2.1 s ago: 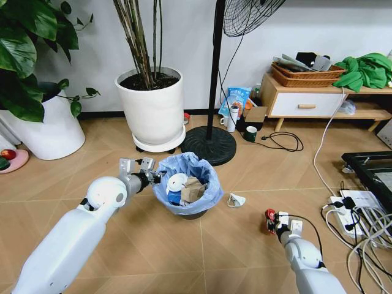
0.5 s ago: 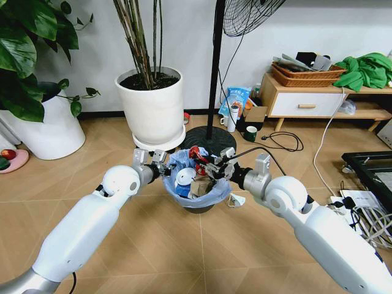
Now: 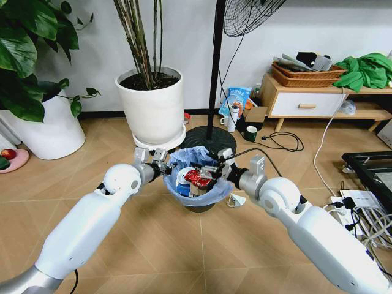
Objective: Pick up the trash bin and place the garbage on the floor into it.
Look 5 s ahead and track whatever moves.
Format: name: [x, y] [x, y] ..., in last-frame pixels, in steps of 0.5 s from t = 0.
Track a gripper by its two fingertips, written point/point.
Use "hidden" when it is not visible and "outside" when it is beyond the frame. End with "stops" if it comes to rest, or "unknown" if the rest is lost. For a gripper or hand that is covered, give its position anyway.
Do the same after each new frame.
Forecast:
trash bin with blue liner: [198, 179] [192, 178] [186, 178] [185, 179] [184, 178] [183, 178] [184, 178] [184, 178] [184, 178] [183, 180] [187, 180]
crushed red can: [197, 179] [192, 178] [187, 177] [187, 178] [185, 178] [184, 178] [184, 178] [184, 178] [185, 179] [184, 181] [189, 179]
light blue face mask: [236, 200] [236, 200] [236, 200] [236, 200] [236, 200] [236, 201] [236, 202] [235, 204] [237, 199] [239, 165] [212, 157]
robot's left gripper: [176, 165]/[176, 165] [168, 166]/[168, 166] [163, 165]/[163, 165] [163, 166]/[163, 166] [162, 166]/[162, 166] [161, 166]/[161, 166] [161, 165]/[161, 165] [161, 165]/[161, 165] [161, 165]/[161, 165] stops
robot's right gripper: [208, 153]/[194, 161] [253, 138]/[234, 143] [263, 174]/[247, 177] [245, 194]/[230, 197] [240, 194]/[225, 198] [239, 196]/[226, 199] [236, 199]/[231, 200] [234, 200]/[234, 200] [236, 193]/[236, 193] [237, 157]/[237, 157] [212, 123]/[212, 123]

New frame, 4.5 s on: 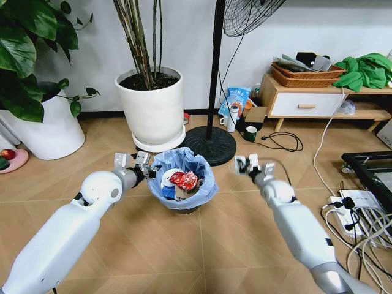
trash bin with blue liner: [183, 180] [187, 180] [191, 179] [193, 177] [193, 177] [190, 177] [186, 178] [184, 182] [184, 183] [182, 185] [181, 186]
crushed red can: [184, 181] [189, 179] [193, 178] [195, 176] [194, 175] [192, 175] [188, 177] [186, 180] [187, 182] [184, 184] [184, 184]
light blue face mask: [239, 165] [212, 157] [190, 152] [184, 162] [179, 168] [174, 171] [170, 174] [168, 177] [168, 180] [165, 181] [164, 182]
robot's left gripper: [160, 167]/[160, 167] [162, 168]/[163, 168] [170, 164]/[171, 164] [172, 162]/[172, 162] [172, 162]/[172, 162] [168, 163]/[168, 163] [163, 166]/[163, 166] [161, 170]/[162, 170] [161, 171]/[161, 171] [158, 172]/[158, 172] [157, 174]/[157, 174]
robot's right gripper: [237, 157]/[237, 157] [212, 123]/[212, 123] [183, 142]/[183, 142] [184, 146]/[176, 151] [193, 140]/[176, 150] [231, 130]/[212, 136] [265, 142]/[243, 145] [277, 166]/[253, 166] [279, 170]/[254, 170] [277, 173]/[252, 173] [274, 174]/[249, 175]

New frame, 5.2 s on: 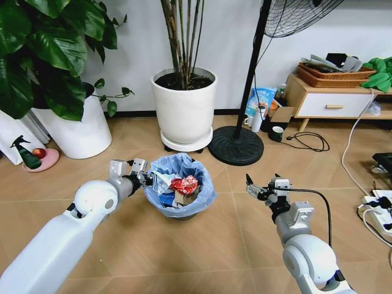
robot's right gripper: [274, 174]/[249, 175] [273, 174]/[248, 175] [271, 175]/[246, 175] [270, 175]/[245, 176] [269, 177]/[245, 178] [270, 178]/[245, 179] stops

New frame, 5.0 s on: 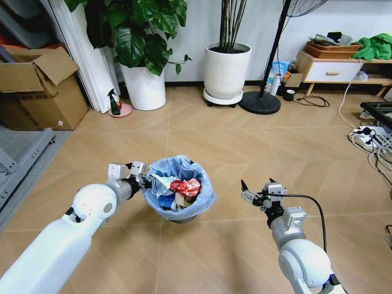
trash bin with blue liner: [179, 189] [178, 189] [180, 190] [179, 191] [172, 194] [153, 200] [147, 204] stops
crushed red can: [185, 187] [184, 188] [186, 188] [184, 190] [179, 191] [160, 194] [154, 196] stops
light blue face mask: [163, 185] [162, 185] [164, 186] [163, 187] [157, 190] [137, 198] [133, 202] stops
robot's left gripper: [156, 176]/[156, 176] [156, 176]/[156, 176] [156, 177]/[156, 177] [155, 179]/[156, 179] [150, 182]/[150, 182] [129, 191]/[129, 191] [124, 196]/[124, 196] [124, 196]/[125, 196] [119, 195]/[130, 194] [110, 188]/[131, 186] [103, 164]/[127, 160]
robot's right gripper: [268, 179]/[243, 181] [268, 179]/[243, 181] [267, 180]/[243, 182] [266, 180]/[241, 182] [267, 179]/[242, 181] [269, 180]/[245, 182] [270, 179]/[245, 181] [270, 179]/[246, 181] [271, 178]/[246, 180] [272, 176]/[247, 178] [288, 175]/[261, 175]

